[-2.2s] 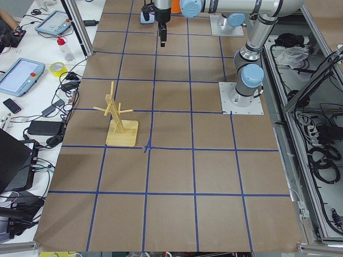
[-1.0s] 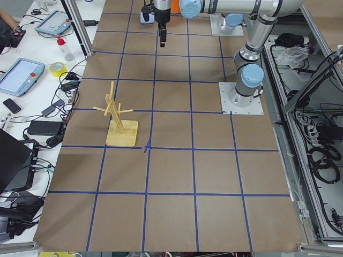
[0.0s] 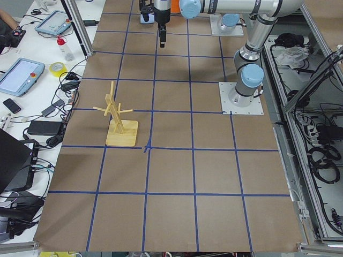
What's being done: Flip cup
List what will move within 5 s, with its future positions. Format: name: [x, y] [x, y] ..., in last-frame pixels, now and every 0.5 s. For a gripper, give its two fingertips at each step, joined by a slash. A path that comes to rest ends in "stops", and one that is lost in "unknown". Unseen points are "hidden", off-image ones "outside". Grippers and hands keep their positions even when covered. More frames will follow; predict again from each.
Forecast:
light blue cup: [147, 18] [147, 18] [147, 18] [147, 18] [146, 21] [145, 26] [147, 35] [150, 45] [154, 54] stops
left gripper: [146, 21]/[147, 16] [146, 21]/[144, 17] [146, 21]/[142, 18] [148, 21]/[142, 20] [148, 24]/[141, 22] [148, 28]/[139, 25] [152, 36]/[141, 33] [156, 45]/[144, 43] [160, 54]/[147, 53] [160, 46]/[147, 46] [159, 34]/[146, 34]

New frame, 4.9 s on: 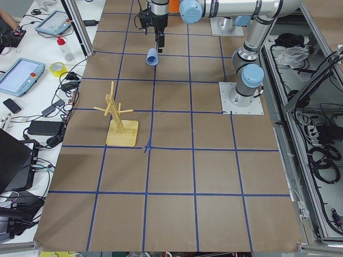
light blue cup: [152, 57] [152, 57] [152, 57] [152, 57] [152, 57] [152, 57] [152, 57] [150, 57] [139, 59] [130, 63] [128, 75]
right gripper: [160, 52]/[160, 49] [162, 57]/[162, 54] [157, 60]/[157, 56] [152, 62]/[152, 58] [152, 62]/[152, 59] [151, 62]/[151, 59] [150, 62]/[150, 59] [148, 61]/[148, 59] [138, 58]/[138, 56] [130, 59]/[130, 57] [127, 71]/[128, 69]

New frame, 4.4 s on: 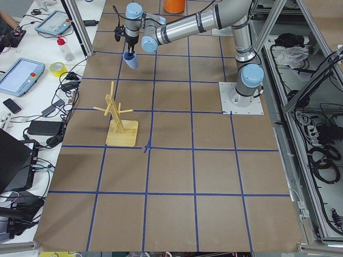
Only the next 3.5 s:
light blue cup: [131, 60] [129, 72] [127, 84] [127, 86] stops
right gripper: [130, 56]/[130, 54] [128, 69]/[129, 67] [125, 81]/[127, 78] [128, 78]/[129, 76] [131, 72]/[131, 69] [134, 65]/[134, 61] [147, 53]/[146, 49] [158, 43]/[158, 39]

